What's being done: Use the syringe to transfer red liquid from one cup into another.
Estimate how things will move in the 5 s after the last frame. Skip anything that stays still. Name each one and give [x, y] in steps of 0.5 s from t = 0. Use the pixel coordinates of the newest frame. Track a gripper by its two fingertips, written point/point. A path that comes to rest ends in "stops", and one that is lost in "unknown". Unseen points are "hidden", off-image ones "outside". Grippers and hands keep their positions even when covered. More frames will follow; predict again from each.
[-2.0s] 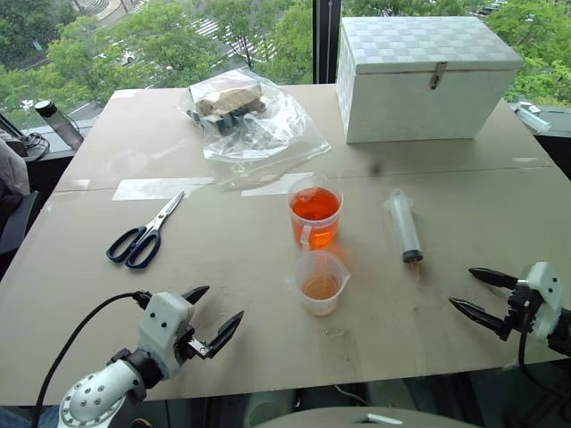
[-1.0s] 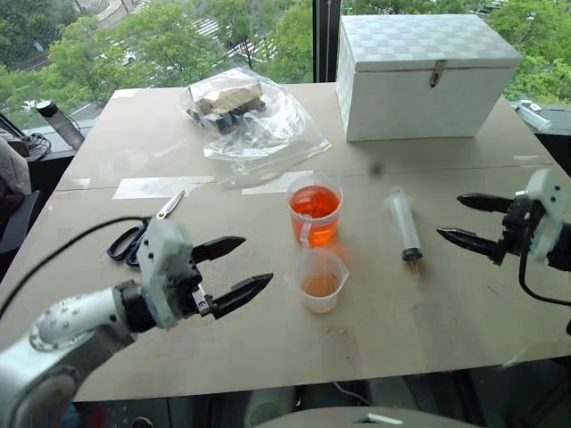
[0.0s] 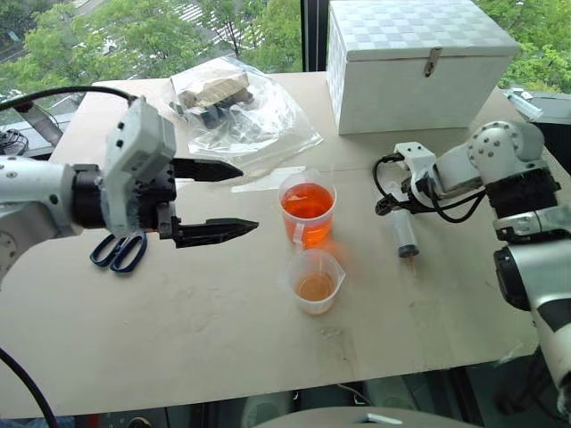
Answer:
clear plastic syringe: [405, 229] [405, 229] [404, 160] [368, 100] [321, 114] [302, 146] [301, 153] stops
left gripper: [244, 174]/[259, 224] [249, 150]/[265, 211] [221, 89]/[248, 147] [209, 10]/[239, 39] [255, 24]/[274, 45] [289, 68]/[300, 112] [302, 87]/[310, 111] [311, 103]/[314, 111] [314, 104]/[316, 111] [317, 99]/[320, 106] [315, 89]/[319, 98]
right gripper: [402, 187]/[376, 210] [399, 202]/[371, 216] [398, 138]/[383, 150] [363, 85]/[348, 96] [317, 99]/[299, 116] [296, 131]/[282, 152] [294, 139]/[282, 160] [294, 142]/[281, 163] [294, 144]/[280, 164] [295, 145]/[281, 165] [295, 149]/[282, 169]

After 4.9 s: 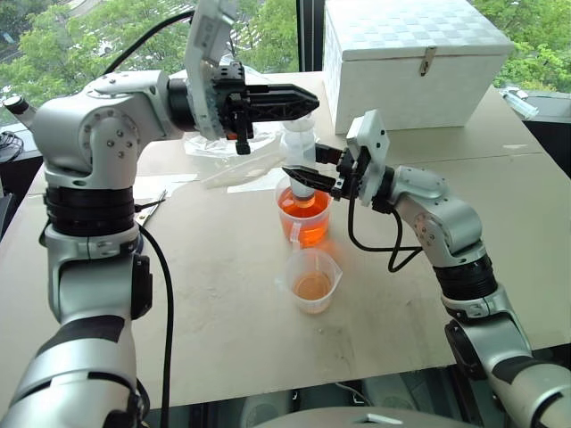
clear plastic syringe: [301, 156] [301, 160] [304, 152] [311, 133] [318, 114] [329, 141] [343, 176] [338, 192] [329, 203] [320, 214] [321, 215]
left gripper: [317, 96]/[319, 103] [307, 60]/[315, 79] [292, 34]/[303, 56] [277, 23]/[289, 44] [263, 12]/[274, 31] [280, 35]/[287, 57] [307, 54]/[307, 78] [322, 81]/[320, 107] [335, 111]/[331, 138] [347, 140]/[343, 169] [352, 157]/[349, 177]
right gripper: [295, 148]/[282, 168] [295, 154]/[283, 173] [300, 147]/[286, 165] [306, 129]/[290, 146] [313, 111]/[294, 128] [324, 139]/[304, 162] [334, 176]/[314, 207] [330, 190]/[311, 222] [322, 199]/[306, 231] [314, 208]/[300, 239] [314, 208]/[301, 239]

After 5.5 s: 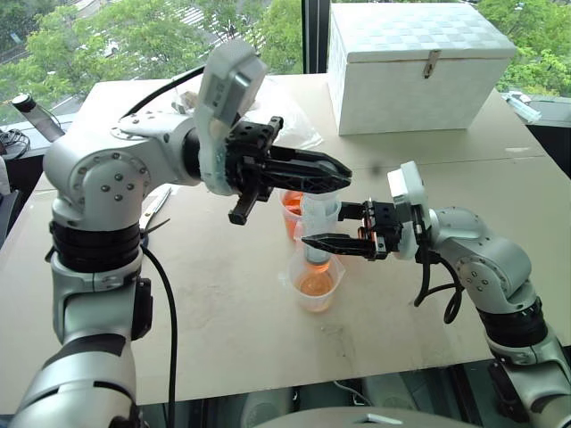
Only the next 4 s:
clear plastic syringe: [321, 216] [319, 220] [318, 221] [321, 218] [324, 215] [333, 204] [381, 181] [415, 228] [414, 233]
left gripper: [352, 173]/[351, 182] [350, 178]/[348, 187] [351, 180]/[350, 191] [357, 173]/[356, 189] [355, 148]/[350, 192] [275, 56]/[284, 92] [225, 141]/[243, 169] [207, 231]/[233, 257] [197, 254]/[228, 276]
right gripper: [315, 209]/[302, 239] [314, 211]/[301, 240] [313, 210]/[299, 239] [316, 205]/[300, 232] [320, 201]/[303, 229] [330, 191]/[310, 218] [378, 169]/[360, 186] [415, 211]/[403, 223] [443, 209]/[424, 228]

